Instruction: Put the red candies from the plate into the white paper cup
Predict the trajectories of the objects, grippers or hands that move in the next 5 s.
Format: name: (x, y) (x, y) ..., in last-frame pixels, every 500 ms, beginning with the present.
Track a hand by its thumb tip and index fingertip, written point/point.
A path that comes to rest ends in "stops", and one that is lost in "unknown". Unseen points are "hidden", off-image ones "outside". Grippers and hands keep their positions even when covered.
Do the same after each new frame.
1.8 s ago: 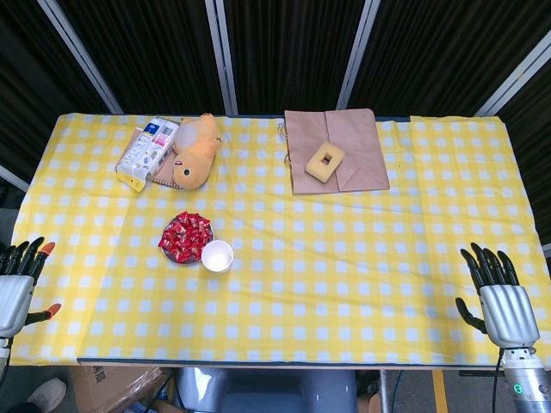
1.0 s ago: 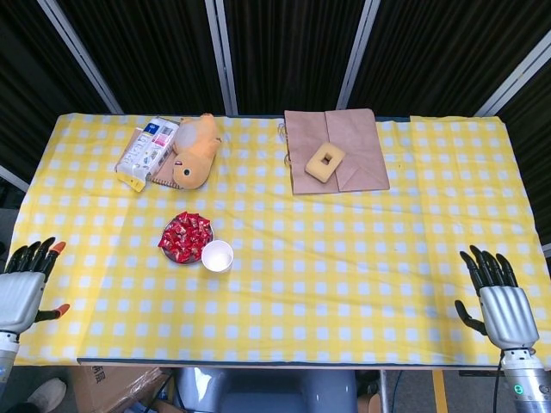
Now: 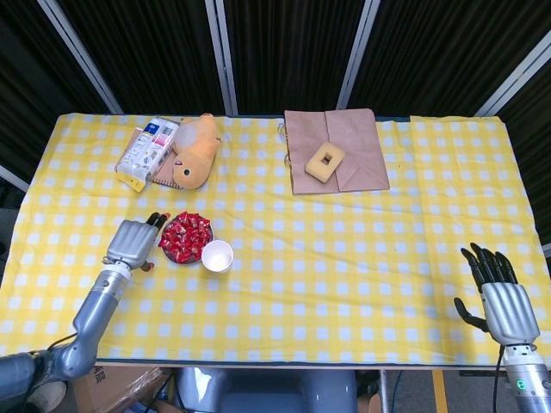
red wrapped candy: (183, 253) (183, 253) (183, 253) (183, 252) (182, 247) (180, 240) (199, 243) (222, 254) (227, 260) stops
left robot hand: (152, 266)/(168, 215) (166, 265)/(181, 219) (176, 264)/(192, 224) (179, 259)/(191, 230) (178, 253)/(188, 228) (175, 248)/(186, 222) (192, 250)/(203, 224) (211, 259)/(223, 236) (215, 265)/(229, 242) (215, 267)/(230, 241) (213, 268)/(229, 239)

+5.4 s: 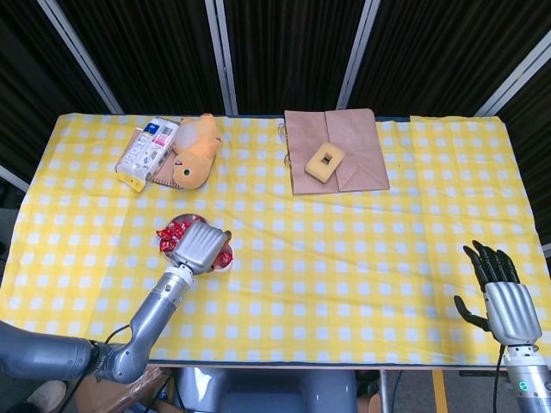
red wrapped candy: (193, 224) (193, 224) hidden (193, 224) (193, 225) hidden hidden hidden hidden (217, 251) (220, 254)
red wrapped candy: hidden hidden (199, 247) (199, 247) (199, 247) (202, 254) (207, 267) (207, 268) (207, 268) (207, 268) hidden
left robot hand: (211, 269)/(229, 237) (214, 270)/(232, 237) (202, 267)/(221, 225) (173, 260)/(190, 213) (168, 259)/(182, 216) (177, 260)/(190, 224) (184, 258)/(195, 232) (182, 251)/(191, 225) (192, 253)/(205, 227) (210, 263)/(225, 238) (211, 268)/(228, 237)

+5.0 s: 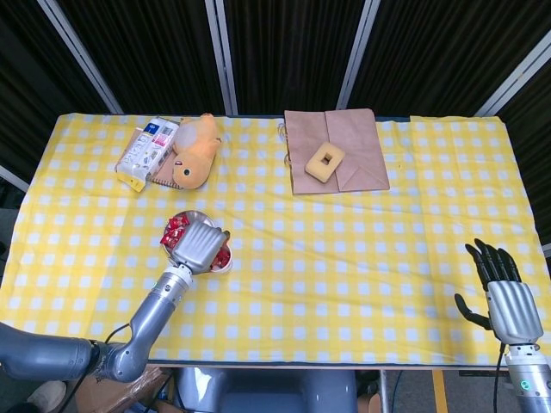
red wrapped candy: hidden hidden hidden (196, 241) (196, 243) (195, 245) (193, 238) (203, 239) (220, 251) (224, 256) (225, 256)
left robot hand: (211, 268)/(228, 237) (212, 265)/(230, 231) (200, 260)/(216, 225) (182, 259)/(198, 222) (185, 260)/(199, 227) (186, 257)/(197, 231) (186, 251)/(197, 225) (195, 252)/(210, 225) (209, 266)/(226, 236) (210, 270)/(229, 237) (207, 266)/(225, 232)

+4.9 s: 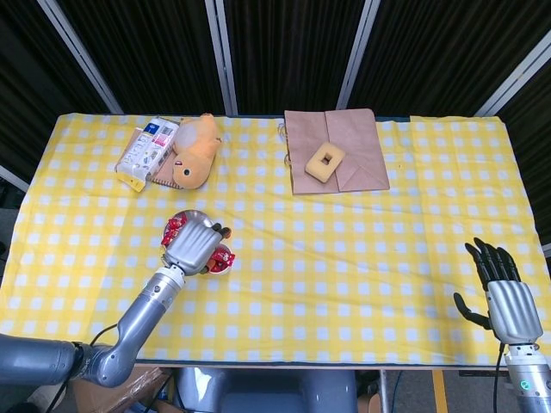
red wrapped candy: (205, 268) (205, 268) (205, 268) (205, 268) (205, 268) (205, 269) (205, 269) hidden (199, 243) (211, 245) (214, 251)
left robot hand: (211, 266)/(230, 232) (189, 268)/(208, 233) (185, 273)/(200, 240) (190, 274)/(202, 244) (197, 274)/(206, 251) (201, 274)/(208, 259) (201, 274)/(208, 261) (199, 269)/(206, 253) (195, 257)/(203, 235) (205, 256)/(215, 235) (206, 261)/(218, 233)

